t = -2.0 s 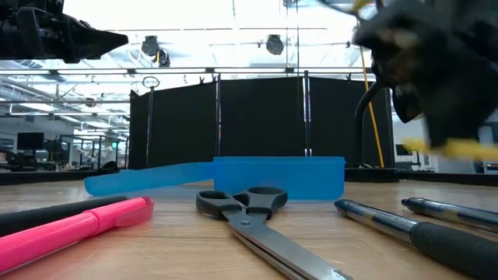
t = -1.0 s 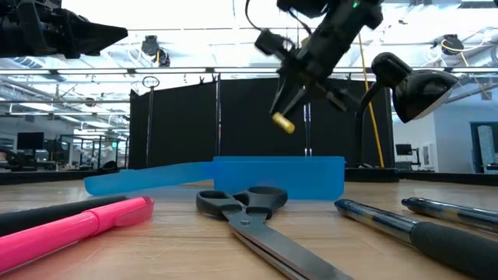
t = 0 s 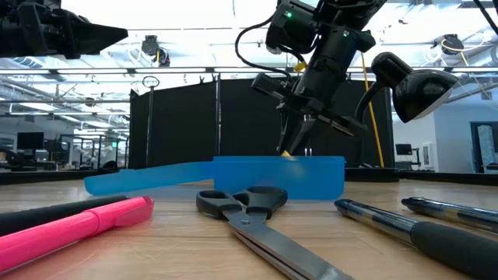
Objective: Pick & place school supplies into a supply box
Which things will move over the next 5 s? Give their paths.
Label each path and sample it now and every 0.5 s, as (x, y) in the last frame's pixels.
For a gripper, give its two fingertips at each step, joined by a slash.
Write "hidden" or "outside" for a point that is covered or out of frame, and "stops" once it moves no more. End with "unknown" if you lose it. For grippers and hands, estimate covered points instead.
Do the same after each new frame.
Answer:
blue supply box: (224, 178) (216, 178) (213, 178) (206, 178) (201, 177) stops
robot's left gripper: (128, 32)/(127, 32) (128, 31)/(127, 31) (128, 32)/(127, 31) (128, 32)/(127, 31) (128, 32)/(127, 32) (128, 33)/(127, 32) (128, 34)/(127, 33) (131, 54)/(130, 53) (131, 69)/(130, 68) (130, 75)/(129, 74) (129, 81)/(129, 80)
robot's right gripper: (278, 160)/(282, 162) (283, 184)/(287, 185) (274, 191)/(284, 195) (262, 185)/(267, 188) (252, 179)/(261, 184) (267, 134)/(276, 139) (301, 43)/(301, 43) (328, 6)/(328, 6) (378, 15)/(378, 15) (385, 39)/(385, 39) (392, 49)/(392, 49)

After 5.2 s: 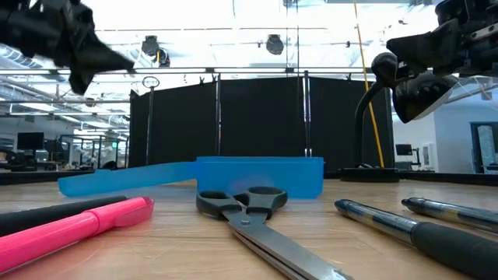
pink highlighter: (73, 230) (73, 230) (73, 230) (73, 230) (73, 230) (73, 230) (73, 229) (75, 223) (94, 180) (145, 6) hidden
robot's left gripper: (134, 65)/(134, 65) (142, 35)/(142, 35) (117, 92)/(123, 89) (140, 118)/(153, 113) (147, 147)/(180, 136) (114, 185)/(168, 179) (109, 244)/(161, 246) (128, 253)/(141, 253) (140, 179)/(150, 179) outside outside

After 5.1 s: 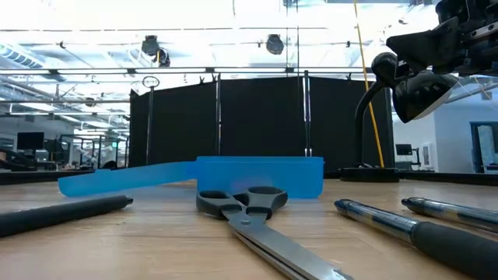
pink highlighter: hidden hidden (212, 80) (223, 105) (237, 136) (251, 166) (242, 181) (239, 184) stops
robot's left gripper: outside outside (211, 43)/(211, 38) (252, 104)/(256, 102) (260, 132)/(264, 131) (256, 158)/(261, 157) (251, 172)/(260, 170) (250, 166)/(269, 161) (268, 8)/outside outside outside

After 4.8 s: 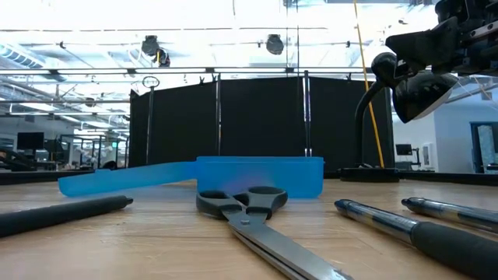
clear-barrel gel pen: (454, 214) (454, 214) (454, 214) (454, 214) (454, 214) (454, 214) (454, 214) (454, 214) (452, 213) (448, 213) (440, 212)
robot's left gripper: outside outside (138, 42)/(138, 41) (160, 64)/(160, 63) (161, 92)/(161, 92) stops
robot's right gripper: (391, 44)/(391, 44) (390, 55)/(390, 55) (387, 35)/(387, 35) (349, 2)/(349, 2) outside (424, 85)/(429, 89) (471, 102)/outside (458, 125)/outside outside outside outside

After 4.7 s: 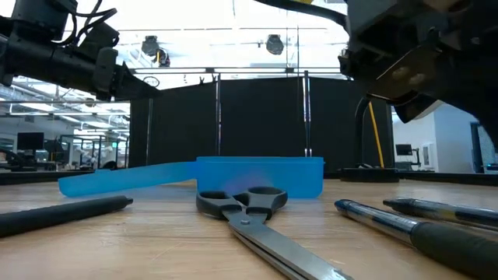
clear-barrel gel pen: (446, 213) (436, 211) (370, 188) (305, 166) (252, 148) hidden hidden hidden hidden hidden hidden
robot's left gripper: (162, 93)/(163, 92) (163, 93)/(163, 92) (163, 93)/(163, 93) (163, 95)/(163, 94) (159, 107)/(160, 107) (160, 107)/(160, 106) (160, 107)/(160, 106) (159, 107)/(159, 106) (157, 113)/(156, 113) (161, 90)/(160, 88) (161, 88)/(161, 86)
robot's right gripper: outside outside (352, 39)/(356, 43) (251, 97)/(255, 99) (248, 161)/(251, 162) (261, 173)/(264, 174) (263, 190)/(277, 195) (258, 148)/(275, 156) (266, 18)/(270, 26) (332, 60)/(332, 60) (372, 34)/(372, 34)

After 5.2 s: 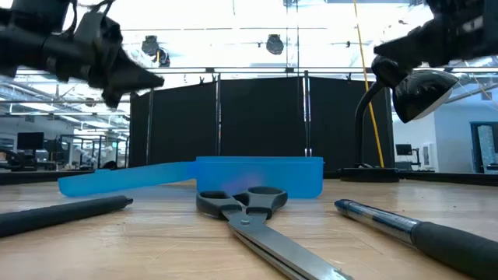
matte black pen: (62, 213) (62, 213) (62, 213) (62, 213) (62, 213) (65, 212) (77, 198) (119, 128) (161, 59) (203, 17) (244, 87)
robot's left gripper: (164, 81)/(164, 79) outside (106, 17)/(108, 16) (58, 90)/(80, 84) (6, 144)/(48, 139) outside outside (66, 86)/(68, 84) outside (215, 32)/(217, 31) (279, 120)/(282, 118)
robot's right gripper: (377, 43)/(377, 43) (381, 57)/(381, 57) (382, 64)/(382, 64) (382, 65)/(382, 65) (382, 66)/(382, 66) (382, 65)/(382, 65) (382, 65)/(382, 65) (382, 68)/(382, 68) (383, 72)/(383, 72) (383, 75)/(383, 75) (384, 81)/(384, 81)

